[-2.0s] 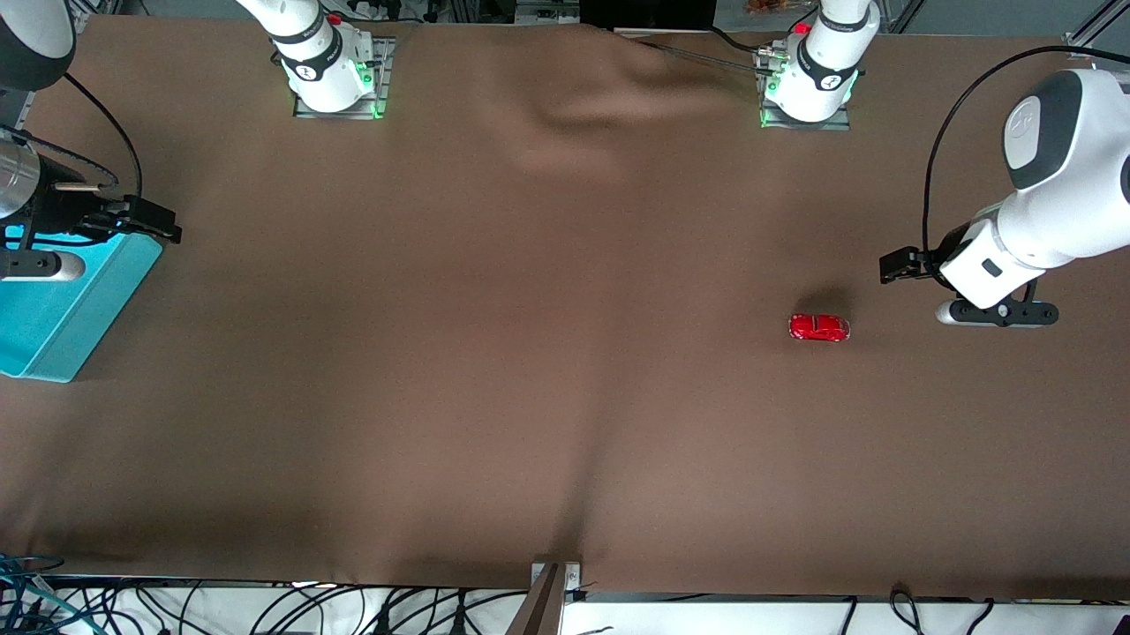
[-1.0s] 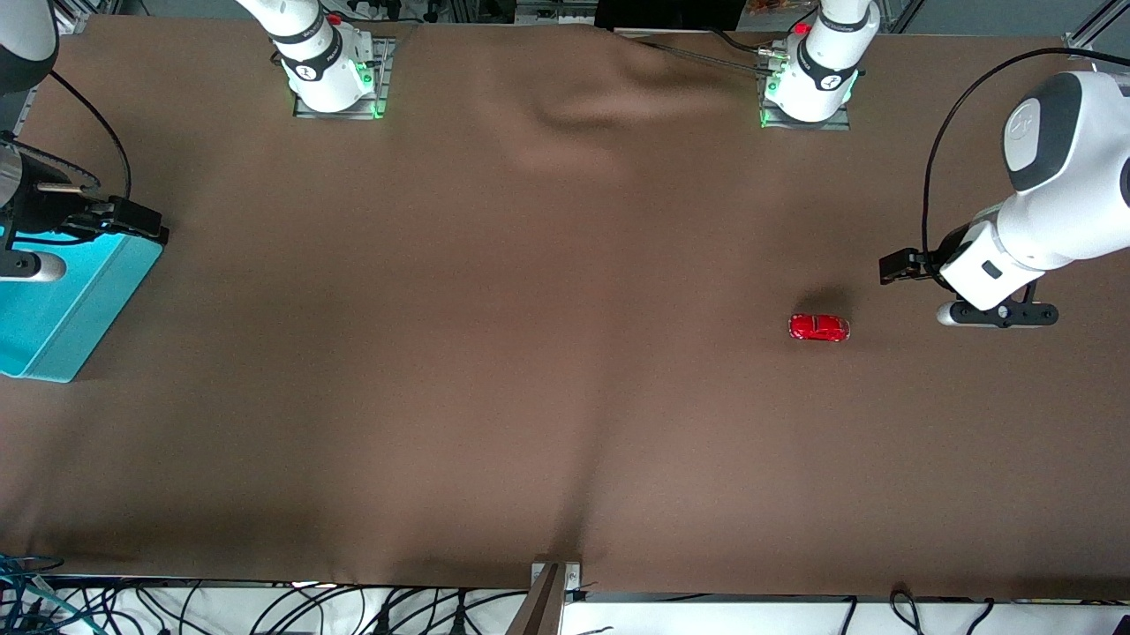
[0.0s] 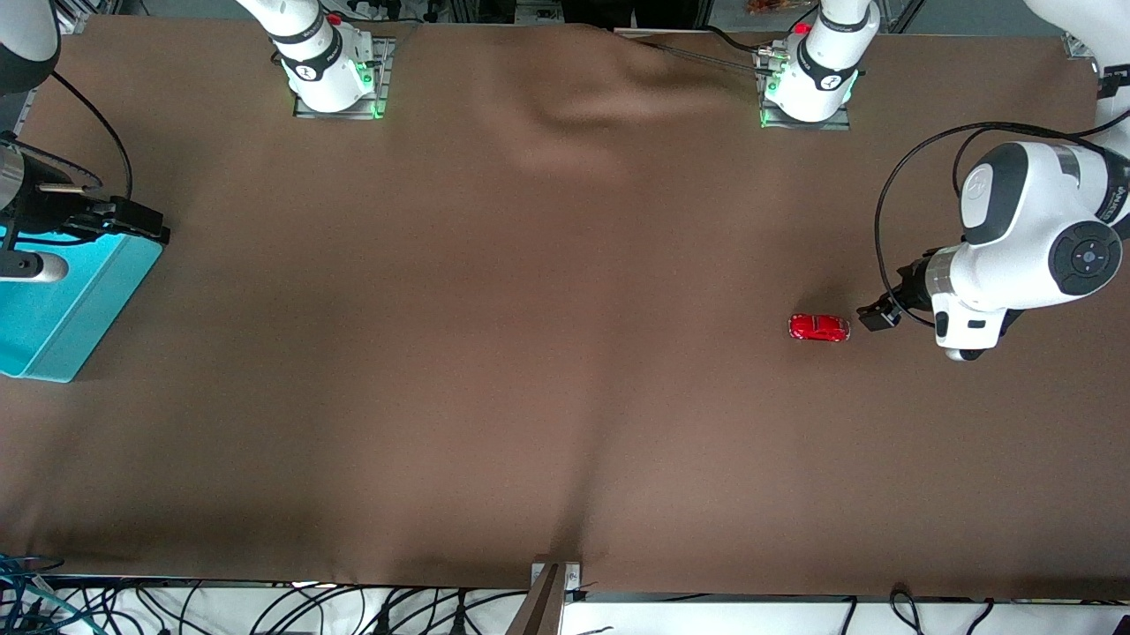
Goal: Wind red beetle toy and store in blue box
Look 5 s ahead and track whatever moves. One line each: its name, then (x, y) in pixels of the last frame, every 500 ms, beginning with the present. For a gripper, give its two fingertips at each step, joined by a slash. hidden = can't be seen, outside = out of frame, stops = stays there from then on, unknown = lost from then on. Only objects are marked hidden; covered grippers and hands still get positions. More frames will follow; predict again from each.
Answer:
red beetle toy car: (819, 328) (819, 328) (819, 328) (819, 328) (819, 328) (803, 333) (750, 337) (698, 339) (687, 341) (707, 345) (728, 350)
right gripper: (869, 330)/(858, 312) (854, 350)/(849, 321) (839, 353)/(838, 312) (827, 346)/(827, 310) (823, 341)/(823, 314) (805, 345)/(805, 322) (752, 349)/(752, 326) (700, 350)/(700, 327) (689, 352)/(689, 329) (708, 356)/(708, 333) (730, 361)/(730, 338)

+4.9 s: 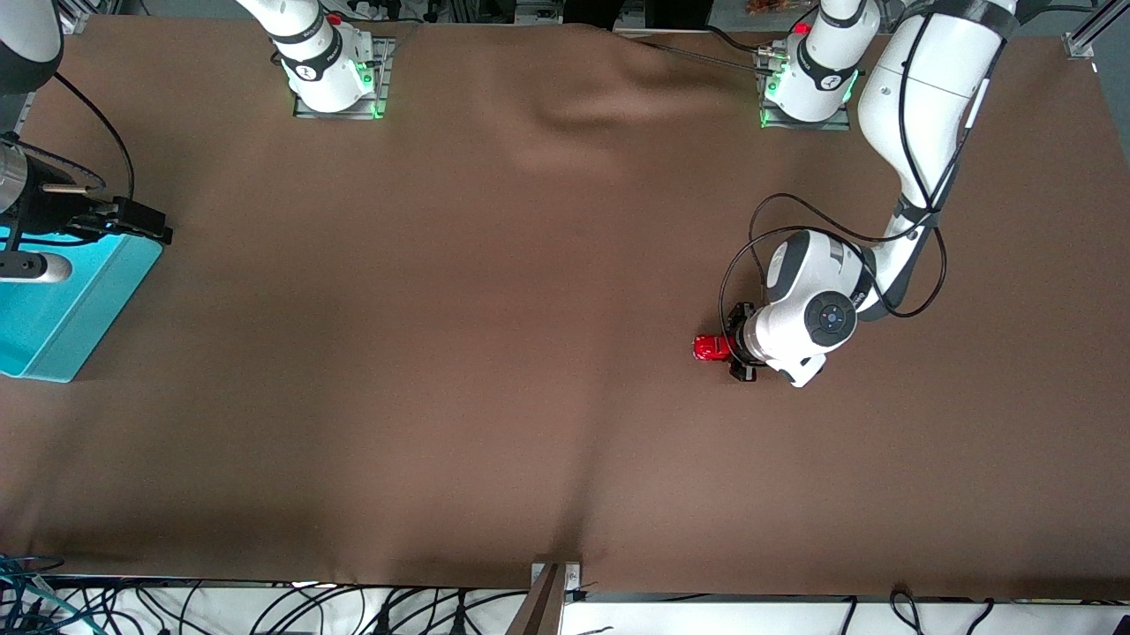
red beetle toy car: (722, 349) (750, 355) (760, 357) (768, 358) (769, 358) (726, 353) (551, 334) (343, 313) (186, 303) (157, 302) (157, 302)
right gripper: (724, 360)/(724, 337) (752, 367)/(752, 344) (762, 368)/(762, 345) (769, 369)/(769, 346) (774, 370)/(774, 345) (775, 376)/(775, 341) (775, 377)/(775, 342) (774, 386)/(775, 351) (771, 388)/(767, 367) (796, 370)/(787, 355) (852, 344)/(843, 330)

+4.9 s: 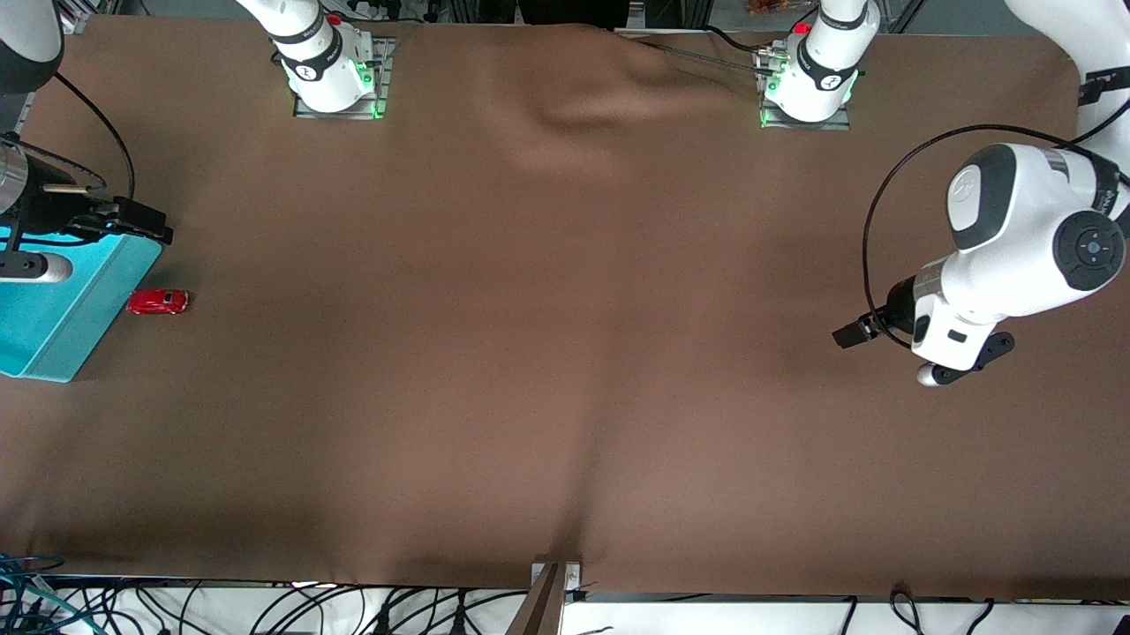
left gripper: (171, 243)/(173, 231) (177, 245)/(179, 232) (186, 249)/(187, 236) (193, 253)/(195, 240) (189, 250)/(190, 237) (185, 250)/(187, 238) (185, 261)/(187, 250) (176, 286)/(181, 276) (160, 311)/(167, 299) (149, 317)/(157, 303) (129, 314)/(138, 300)
right gripper: (842, 347)/(833, 333) (890, 332)/(883, 315) (930, 313)/(926, 291) (959, 296)/(956, 275) (977, 286)/(974, 270) (973, 270)/(970, 253) (963, 255)/(960, 237) (956, 243)/(952, 226) stops

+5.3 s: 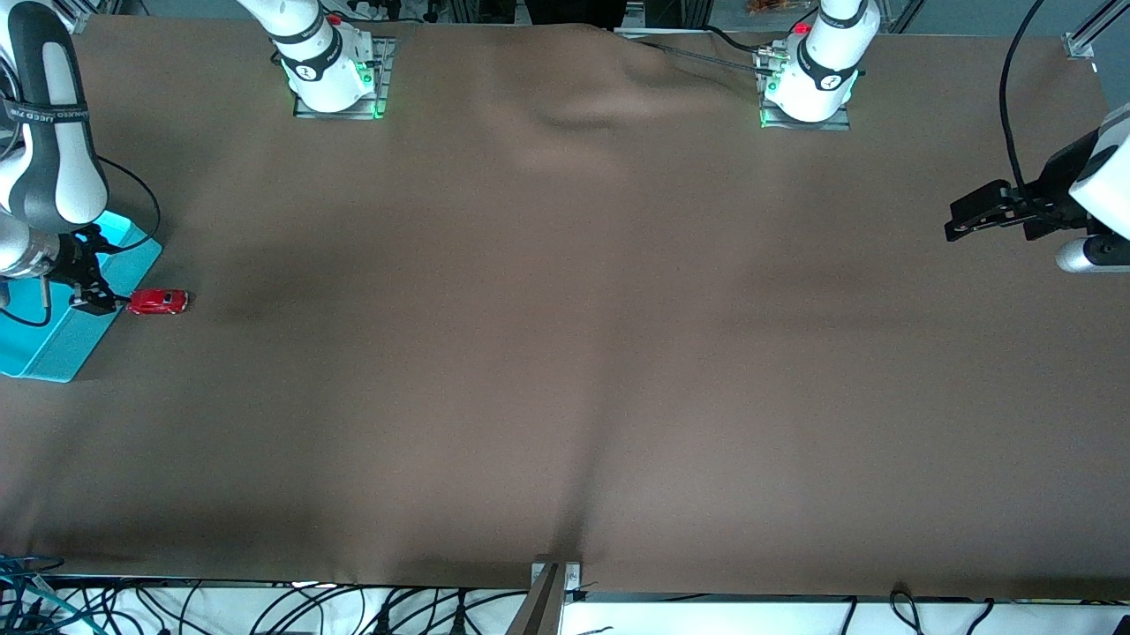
red beetle toy car: (157, 302) (157, 302) (157, 302) (157, 302) (157, 302) (157, 302) (161, 304) (169, 307) (169, 297) (164, 284) (145, 274)
left gripper: (118, 310)/(127, 296) (132, 317)/(139, 296) (141, 321)/(147, 295) (143, 323)/(148, 295) (157, 321)/(159, 291) (160, 316)/(162, 292) (163, 315)/(165, 295) (171, 317)/(172, 296) (174, 308)/(172, 287) (173, 296)/(166, 276) (155, 287)/(144, 268)

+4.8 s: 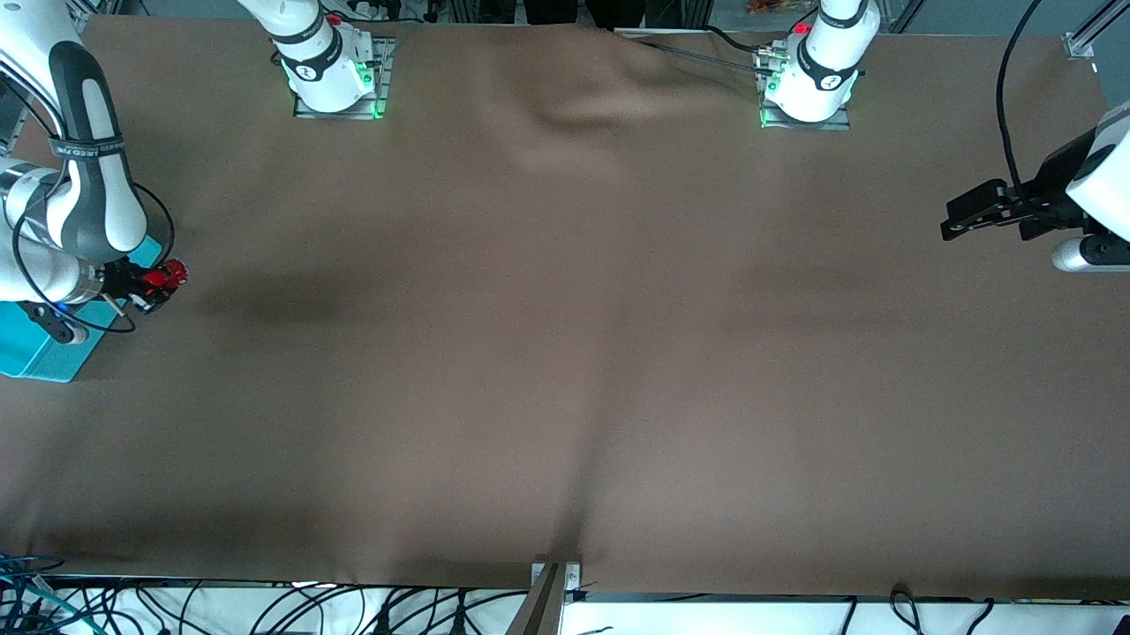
red beetle toy car: (161, 279) (122, 268) (77, 254) (40, 243) (35, 240) (36, 248) (48, 256) (54, 260) (60, 266) (71, 268) (71, 268)
left gripper: (171, 291)/(161, 272) (131, 282)/(118, 263) (85, 267)/(72, 249) (49, 253)/(34, 236) (45, 249)/(29, 233) (48, 256)/(32, 240) (61, 263)/(45, 247) (66, 267)/(50, 252) (72, 272)/(56, 258) (81, 279)/(53, 256) (72, 276)/(50, 258)

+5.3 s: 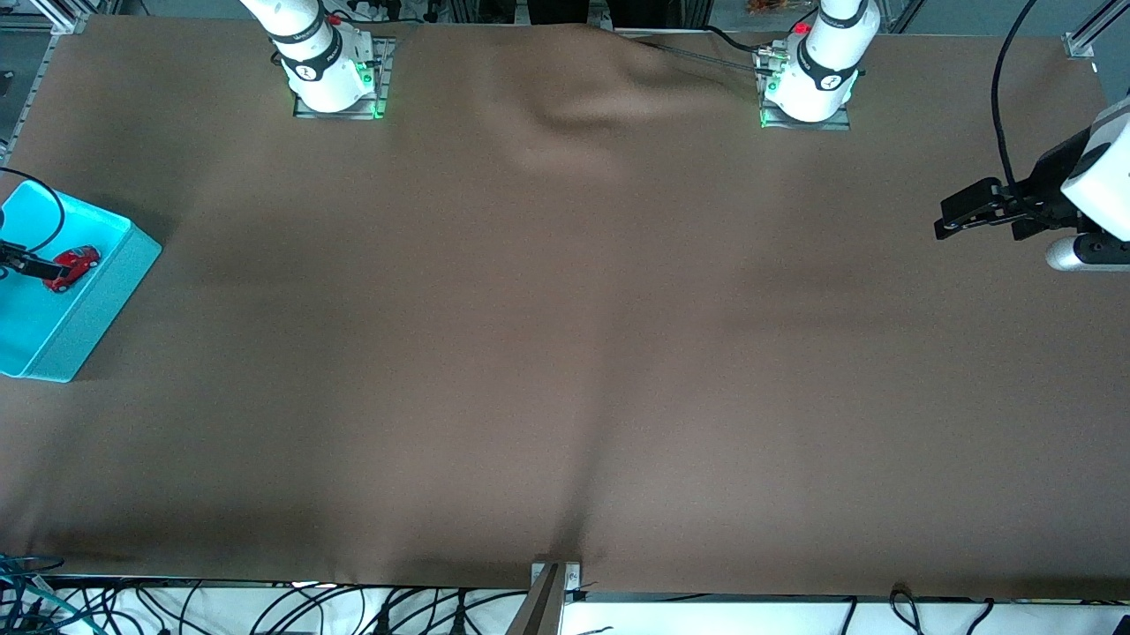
left gripper: (67, 275)/(48, 259) (69, 272)/(51, 258) (64, 257)/(57, 246) (60, 237)/(61, 226) (58, 213)/(59, 202) (55, 189)/(56, 176) (58, 160)/(60, 150) (65, 139)/(66, 127) (82, 126)/(84, 113) (110, 126)/(112, 114) (134, 129)/(136, 116)

